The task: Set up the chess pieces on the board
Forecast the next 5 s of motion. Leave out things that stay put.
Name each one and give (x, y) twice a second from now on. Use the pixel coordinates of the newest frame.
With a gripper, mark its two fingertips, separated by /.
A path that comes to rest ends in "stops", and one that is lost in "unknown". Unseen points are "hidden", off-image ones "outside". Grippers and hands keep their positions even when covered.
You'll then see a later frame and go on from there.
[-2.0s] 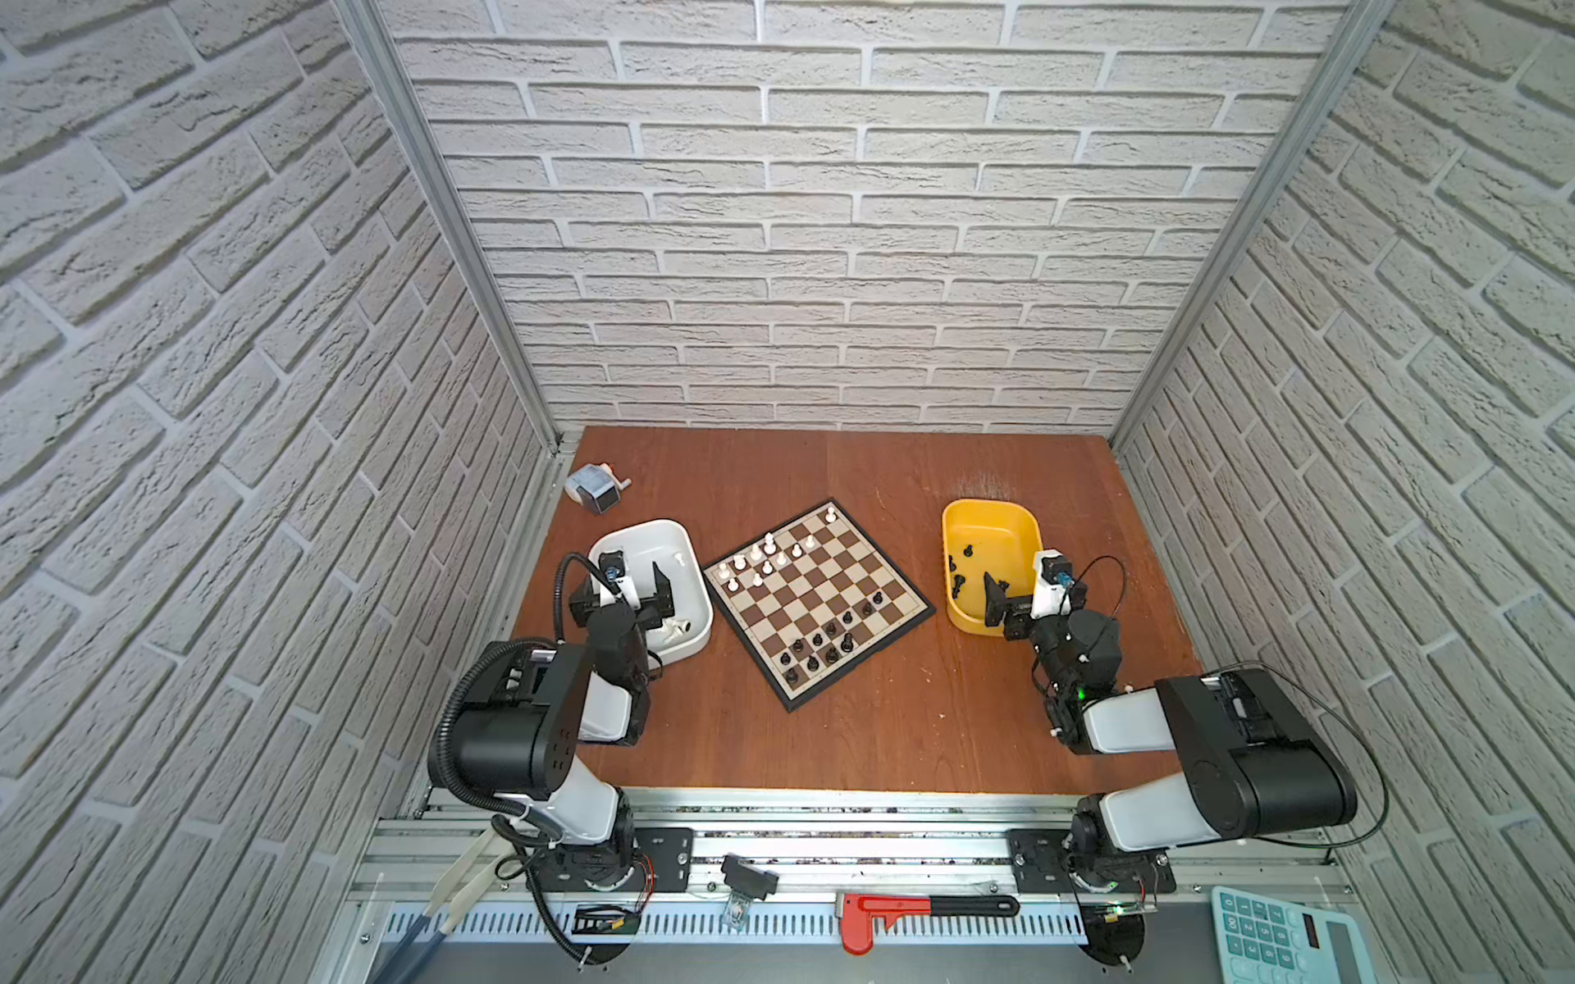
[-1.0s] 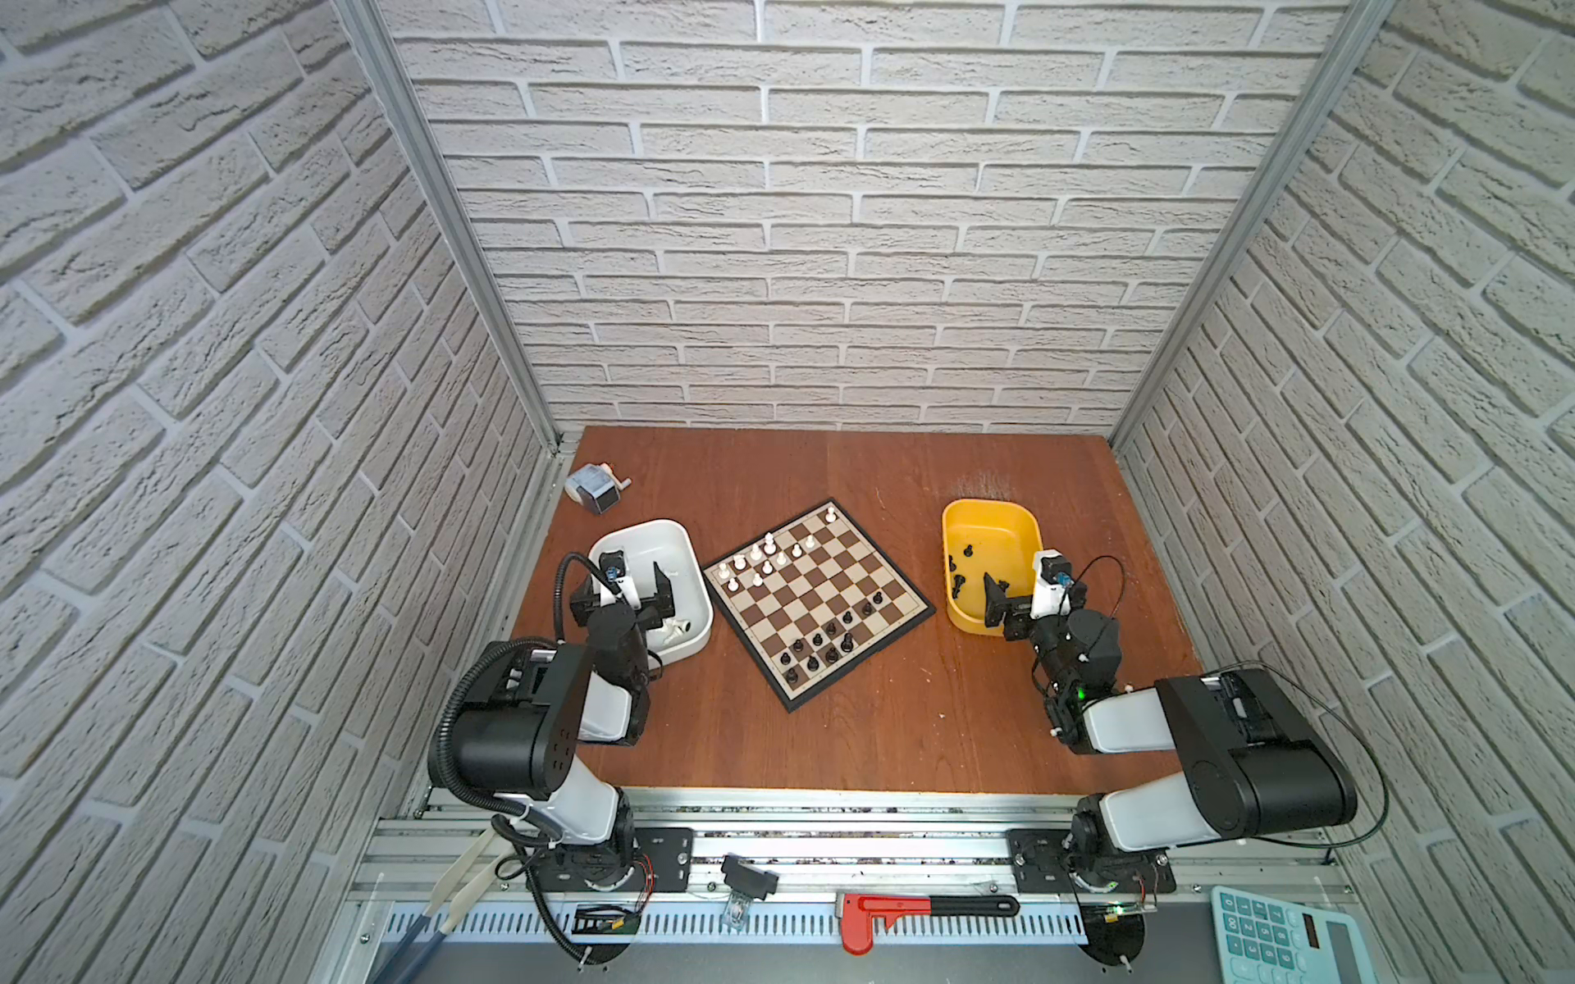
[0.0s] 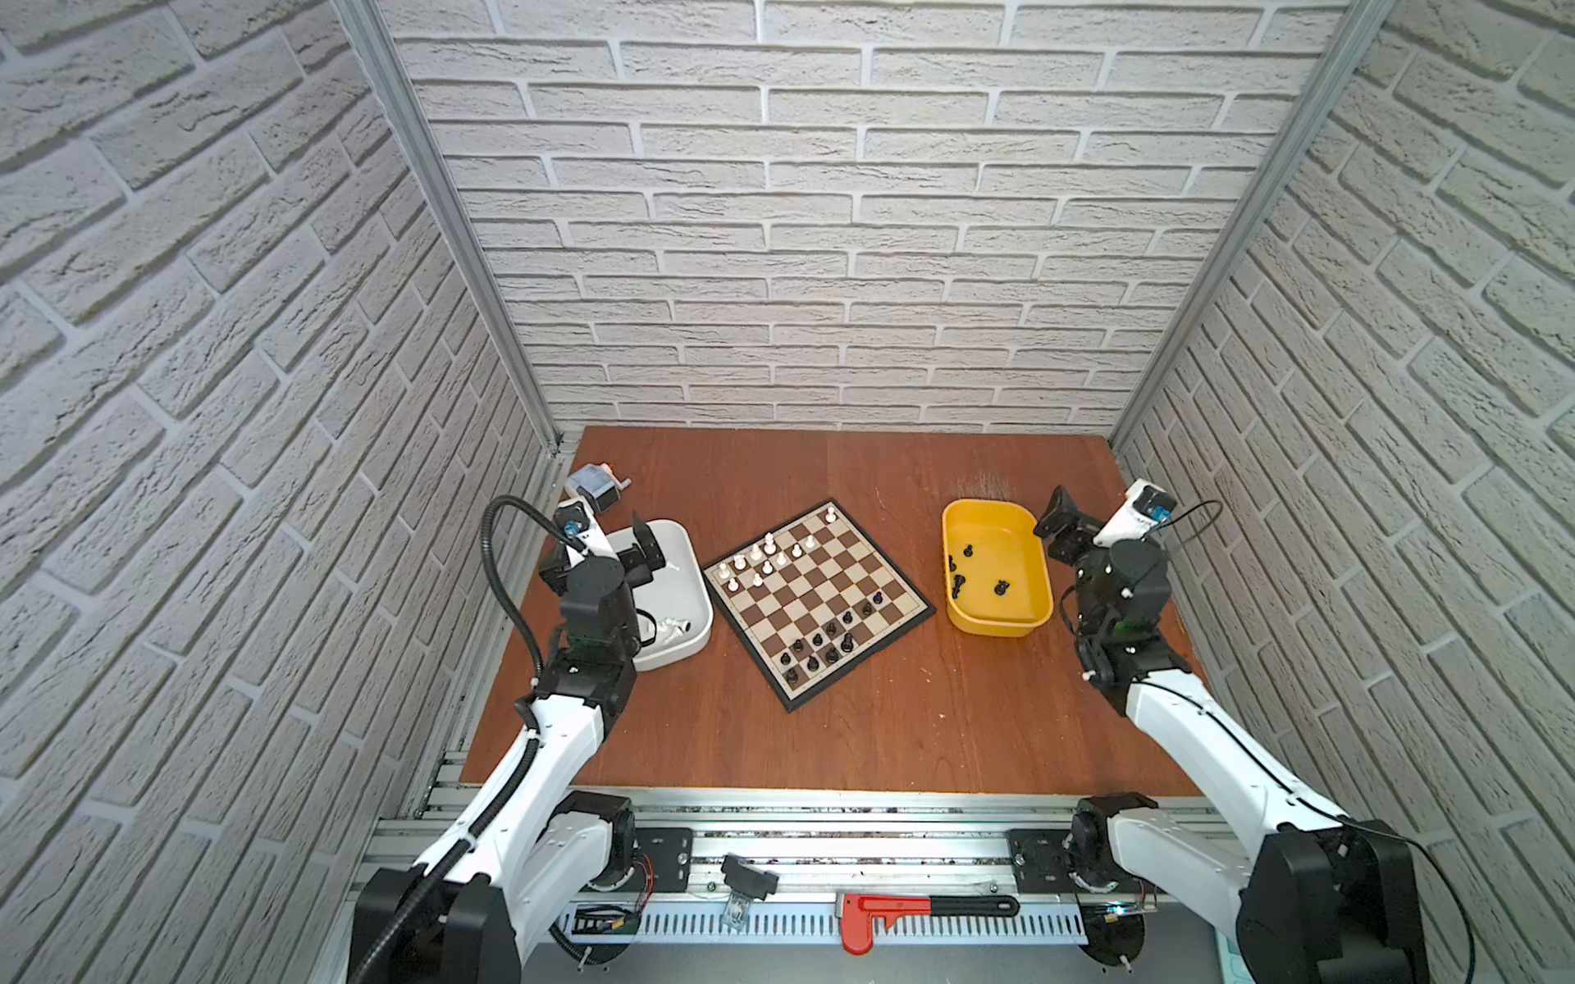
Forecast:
robot's left gripper: (569, 541)/(632, 515) (693, 542)/(753, 542) (760, 563)/(814, 579) (775, 565)/(827, 582) (784, 561)/(834, 581) (788, 562)/(837, 581) (791, 565)/(839, 585) (791, 566)/(840, 586) (785, 570)/(833, 593) (773, 597)/(816, 634) (779, 597)/(821, 634)
robot's right gripper: (1057, 487)/(1114, 513) (1014, 529)/(1037, 540) (1001, 562)/(1018, 576) (999, 570)/(1010, 589) (999, 569)/(1006, 587) (1002, 575)/(1006, 588) (1002, 579)/(1005, 586) (1006, 548)/(1007, 551) (930, 528)/(933, 529) (878, 581)/(881, 580) (888, 595)/(891, 594)

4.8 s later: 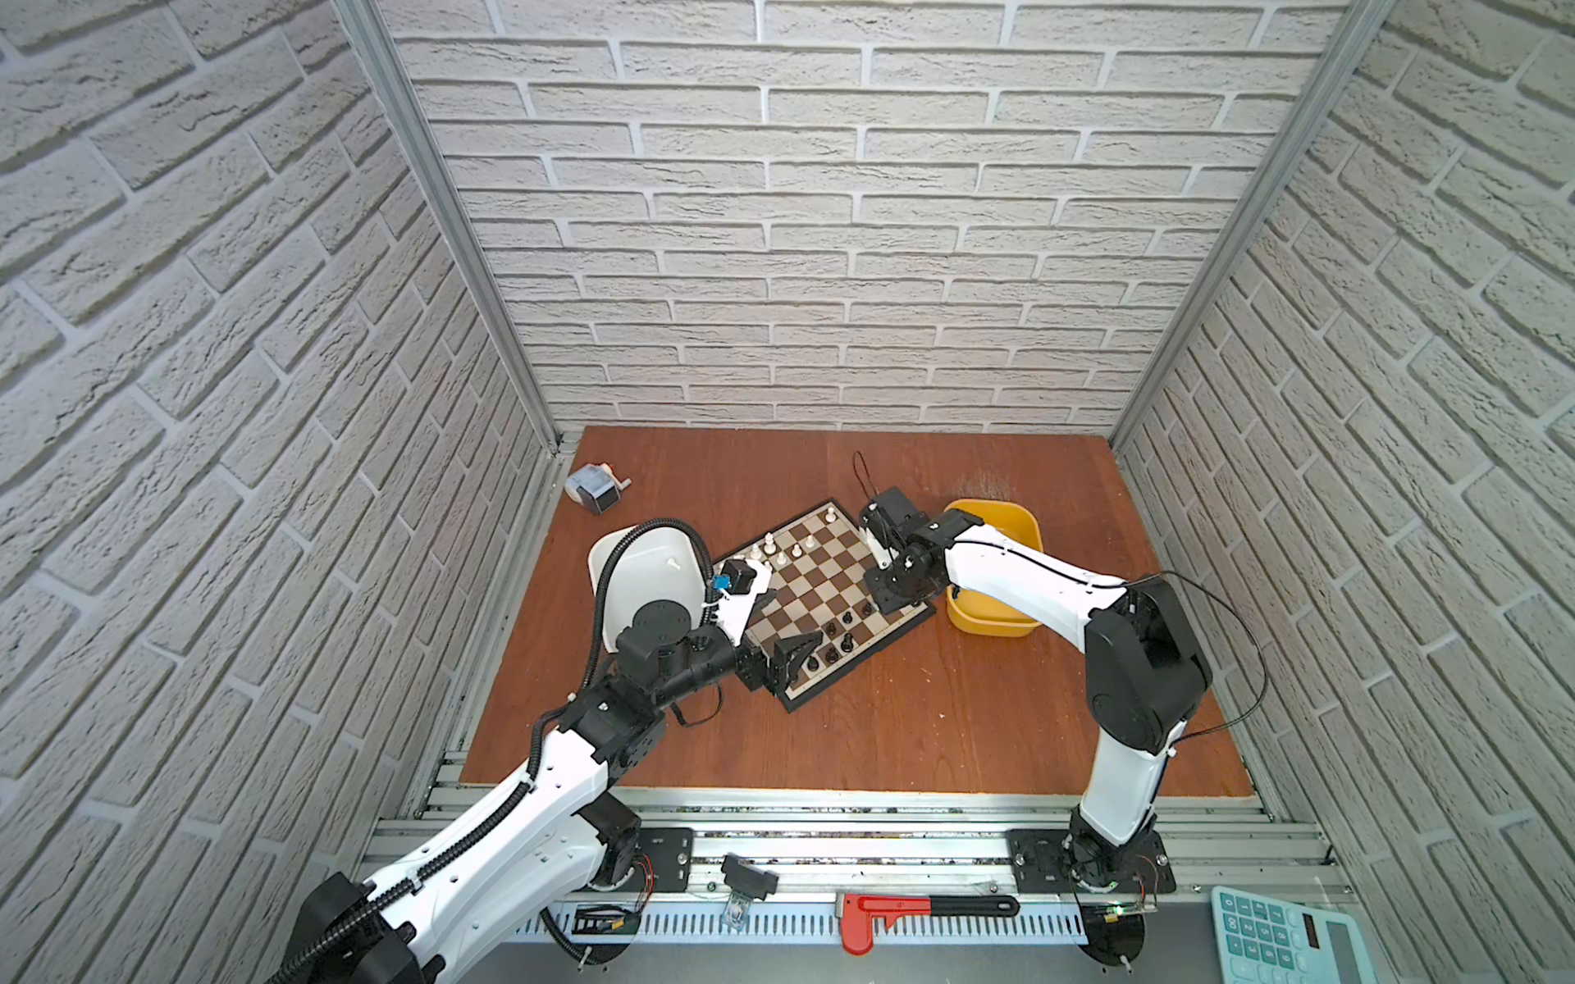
robot's left gripper: (779, 599)/(820, 635) (780, 597)/(821, 634) (780, 597)/(821, 635) (782, 598)/(822, 635) (781, 597)/(822, 634) (793, 569)/(835, 600) (815, 567)/(857, 587) (819, 565)/(859, 588) (819, 564)/(859, 588) (813, 569)/(853, 595) (811, 578)/(852, 607)
robot's right gripper: (887, 591)/(889, 590) (891, 602)/(893, 600) (890, 605)/(893, 604) (884, 609)/(892, 605) (891, 583)/(908, 577) (966, 534)/(987, 534) (963, 542)/(981, 541) (965, 542)/(975, 542) (970, 539)/(974, 539) (941, 515)/(945, 515) (896, 581)/(900, 580)

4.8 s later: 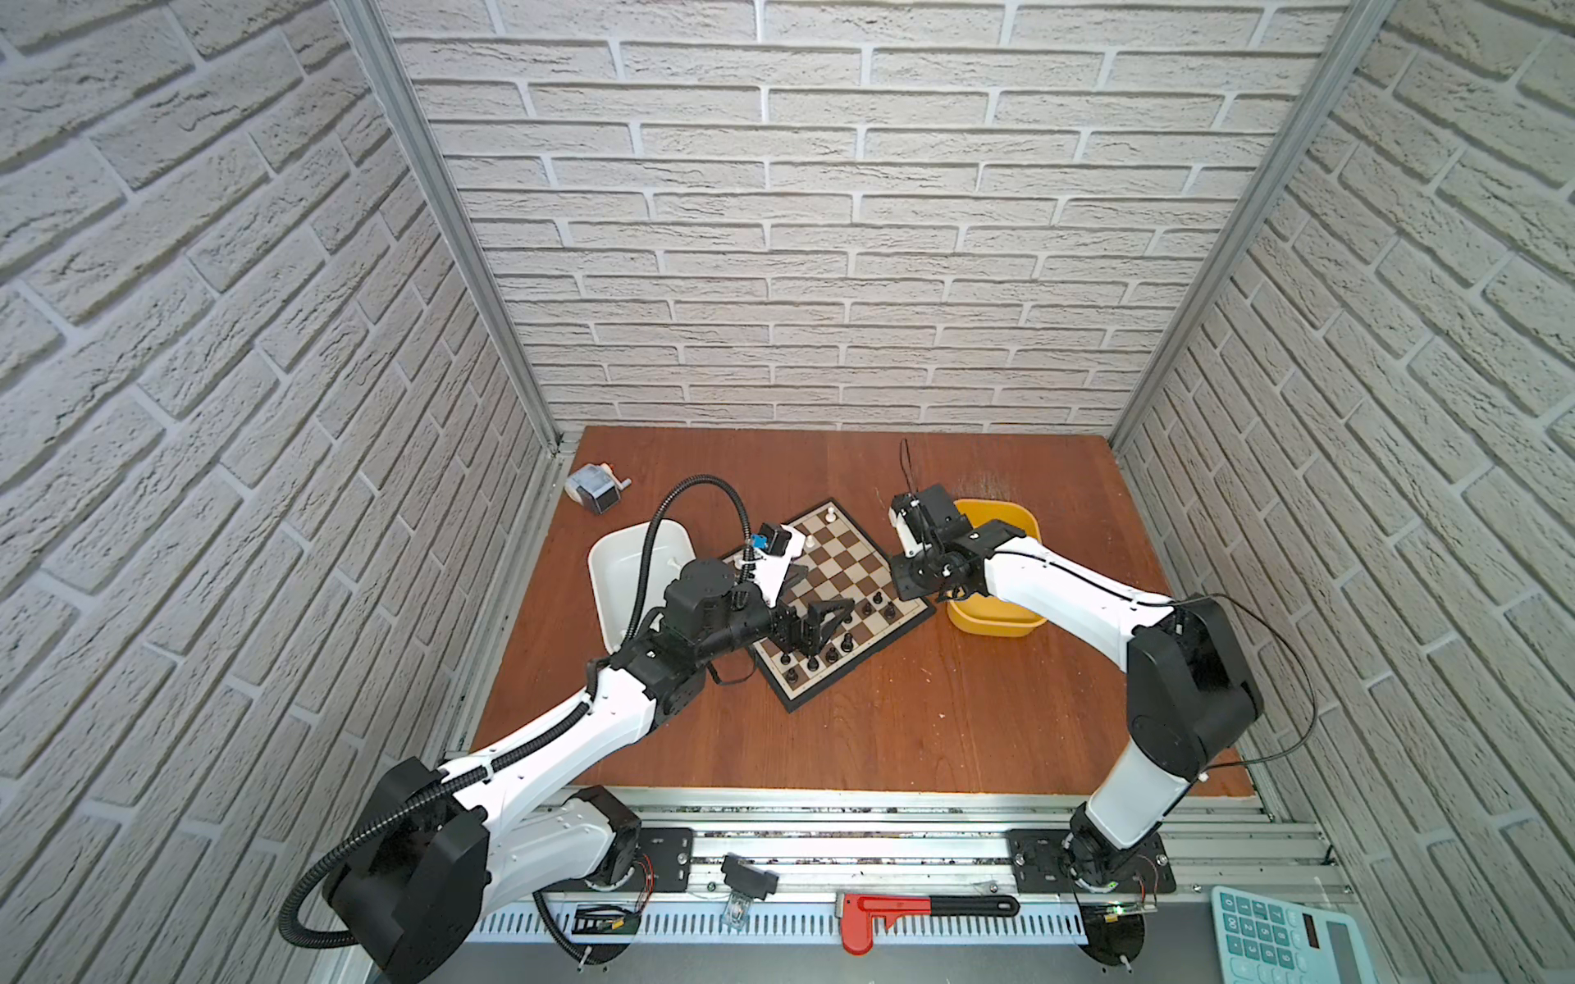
robot's right gripper: (904, 571)/(907, 570) (892, 583)/(895, 582) (888, 581)/(891, 580) (887, 579)/(892, 578) (888, 551)/(907, 548) (962, 561)/(982, 563) (955, 570)/(971, 573) (960, 569)/(967, 571) (963, 556)/(975, 559) (962, 579)/(984, 587) (961, 583)/(977, 592)

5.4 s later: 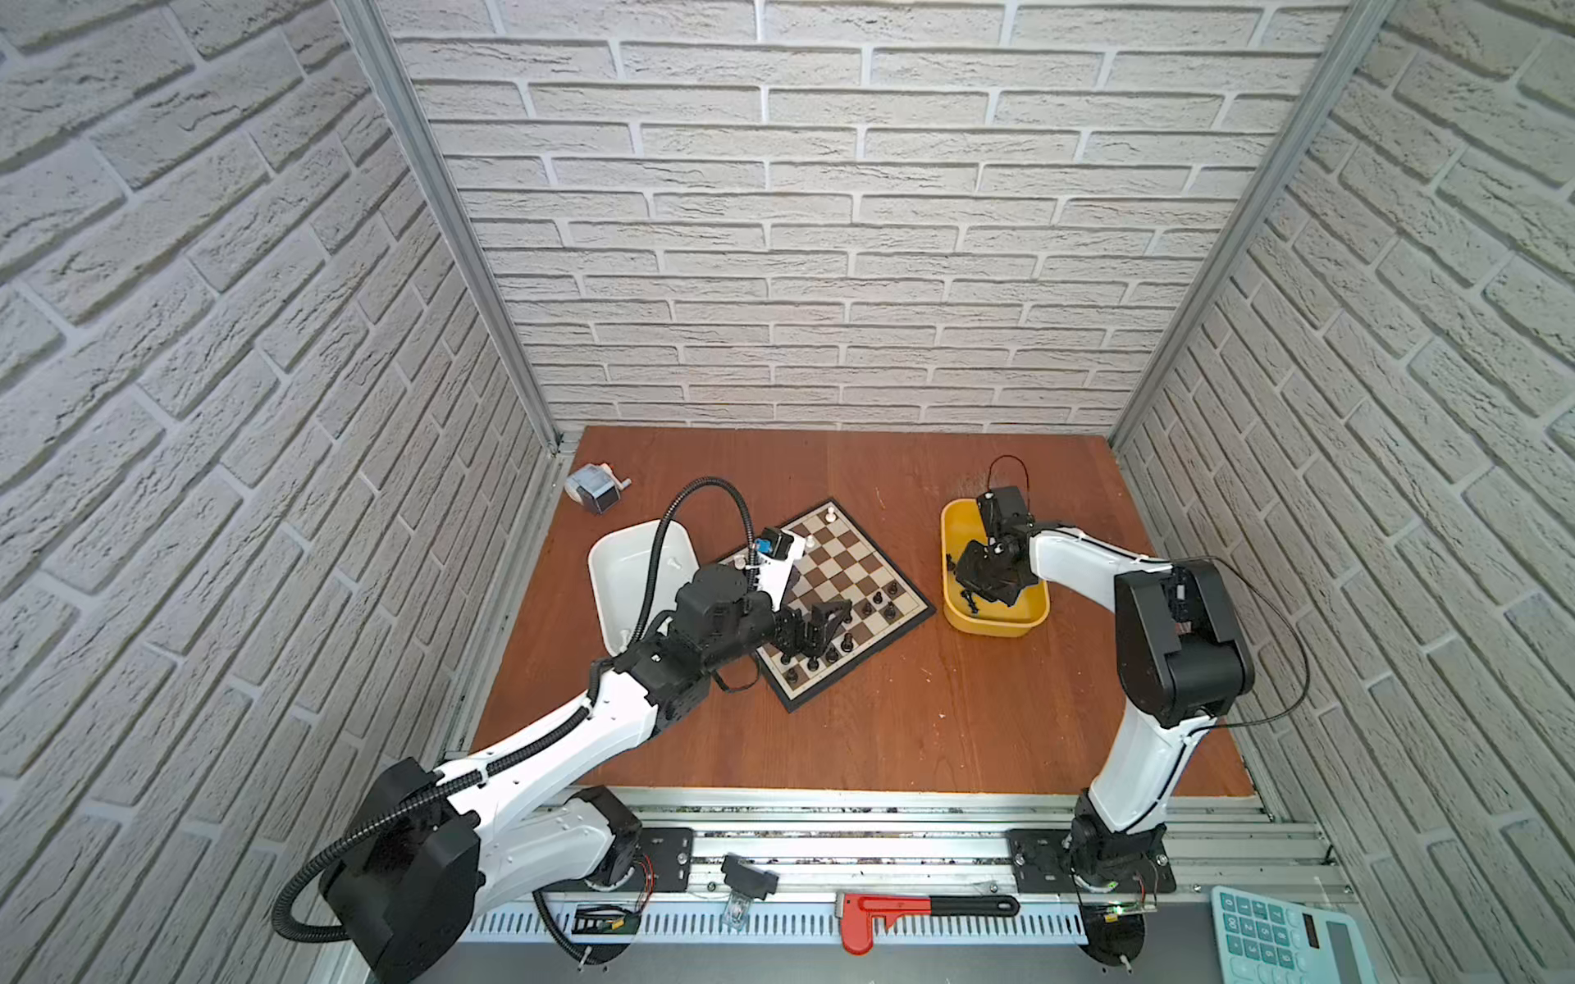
black chess piece: (967, 593) (967, 593) (967, 593) (963, 593) hidden hidden hidden (1004, 566) (998, 573) (989, 583) hidden
black chess piece: (950, 563) hidden hidden hidden hidden hidden hidden (1014, 551) hidden hidden hidden
robot's right gripper: (966, 580)/(973, 584) (959, 555)/(976, 562) (946, 555)/(964, 559) (944, 558)/(964, 561) (954, 573)/(978, 577) (959, 609)/(979, 612) (962, 573)/(966, 574) (967, 539)/(989, 544) (986, 541)/(1010, 549) (994, 550)/(1016, 563) (1007, 547)/(1014, 552)

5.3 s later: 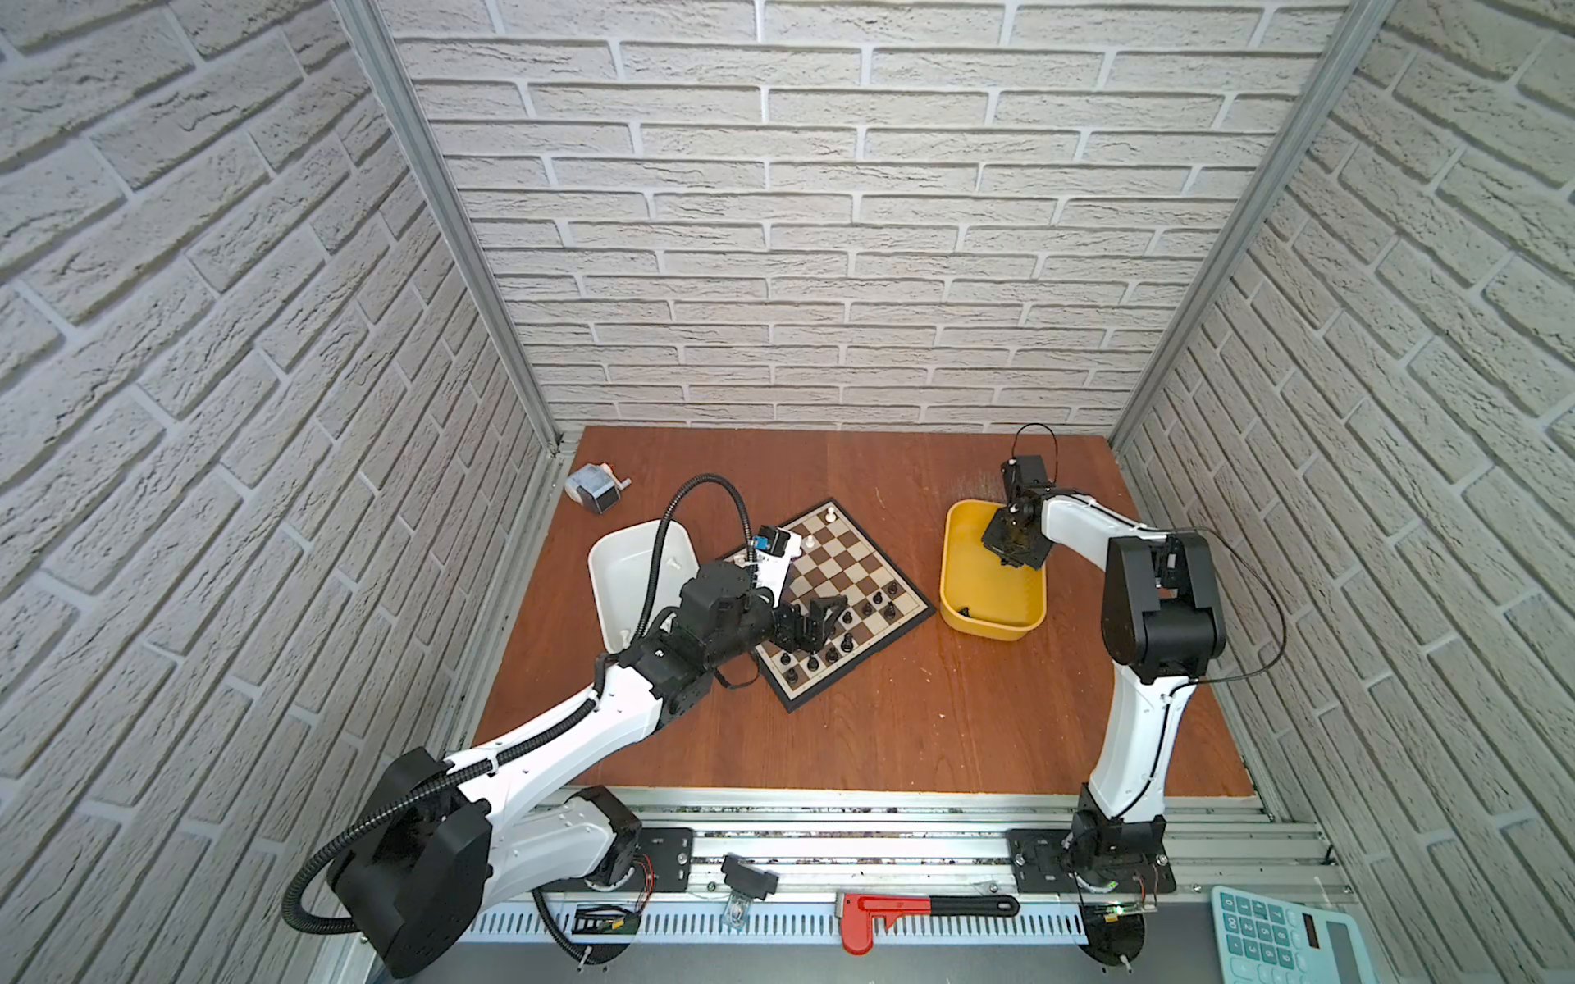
black chess piece: hidden hidden hidden hidden hidden hidden hidden (838, 555) (819, 509) (844, 504) (859, 504)
robot's left gripper: (794, 580)/(843, 599) (776, 537)/(816, 538) (795, 558)/(824, 563) (818, 579)/(837, 581) (826, 572)/(840, 573) (828, 573)/(839, 573) (832, 573)/(838, 573) (829, 551)/(835, 549) (808, 515)/(812, 512) (839, 509)/(841, 506) (851, 505)/(852, 503)
robot's right gripper: (1002, 547)/(1007, 549) (923, 501)/(928, 500) (835, 580)/(838, 574) (834, 579)/(836, 573) (833, 582)/(835, 576) (832, 581)/(834, 574) (832, 580)/(834, 574) (834, 584)/(864, 532) (880, 504)/(901, 495) (868, 500)/(866, 505) (865, 501)/(863, 507)

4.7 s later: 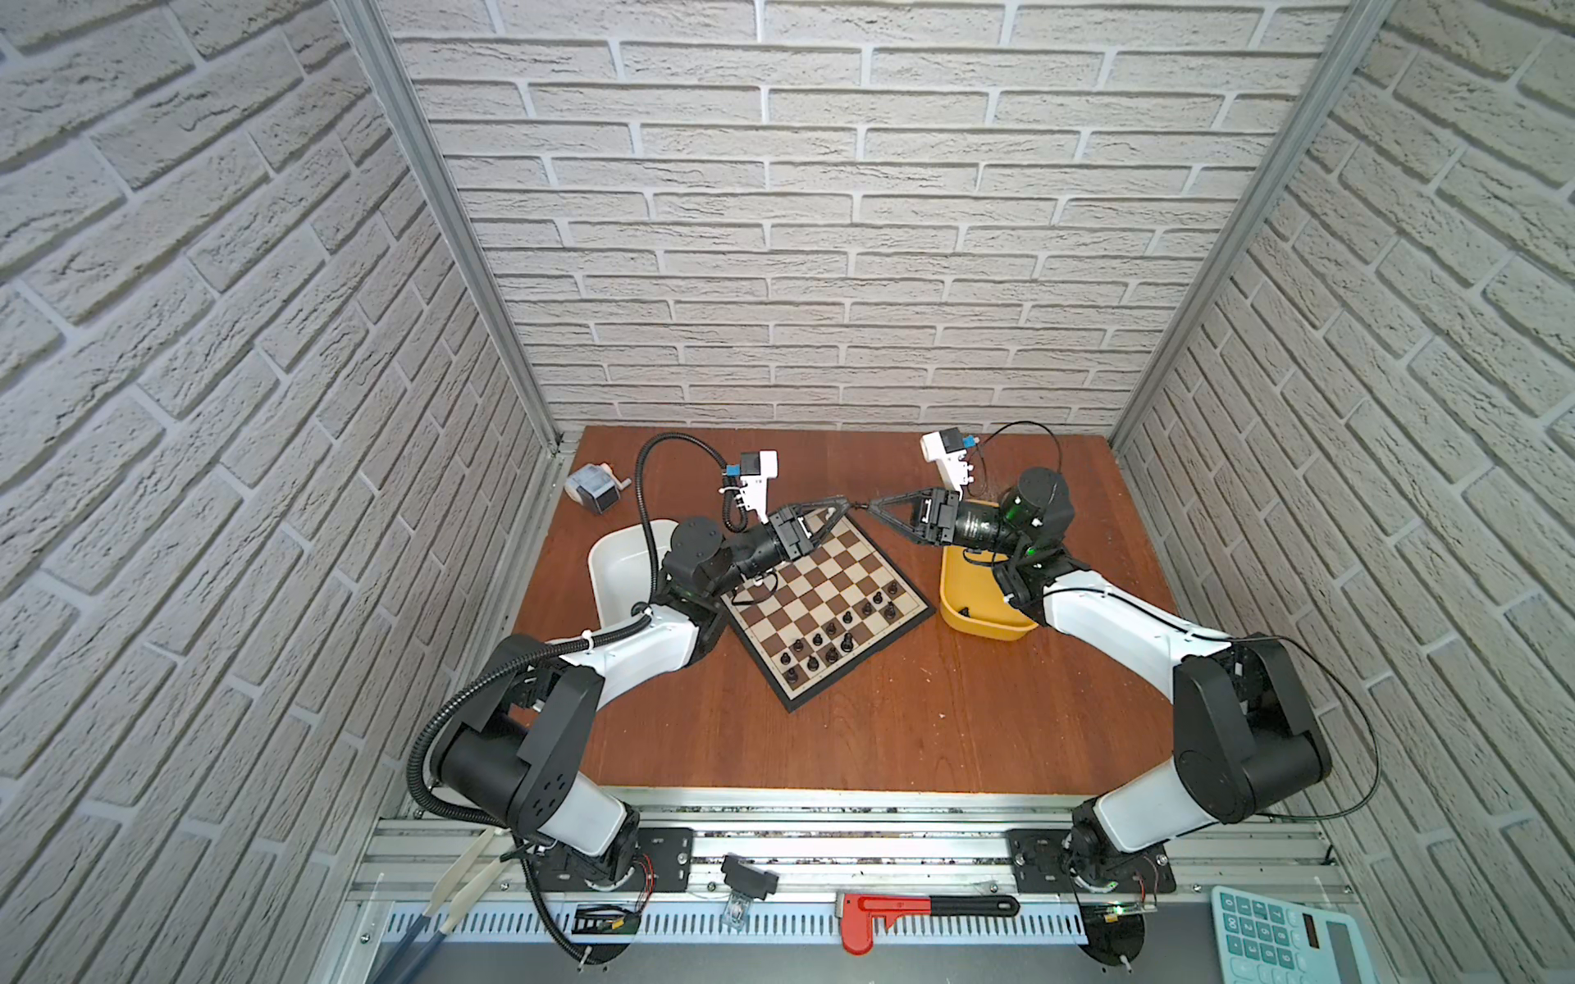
robot's left gripper: (845, 506)/(847, 504) (857, 511)/(858, 509) (858, 508)/(860, 506) (859, 508)/(860, 506) (840, 502)/(856, 498) (739, 479)/(777, 485) (739, 575)/(784, 597) (743, 591)/(793, 616) (740, 590)/(791, 617) (742, 591)/(792, 619) (754, 593)/(800, 627)
robot's right gripper: (868, 501)/(865, 506) (864, 501)/(862, 506) (863, 502)/(862, 504) (861, 505)/(861, 507) (863, 503)/(864, 504) (879, 511)/(882, 511) (880, 576)/(885, 573) (866, 637)/(872, 634) (859, 622)/(864, 619) stops

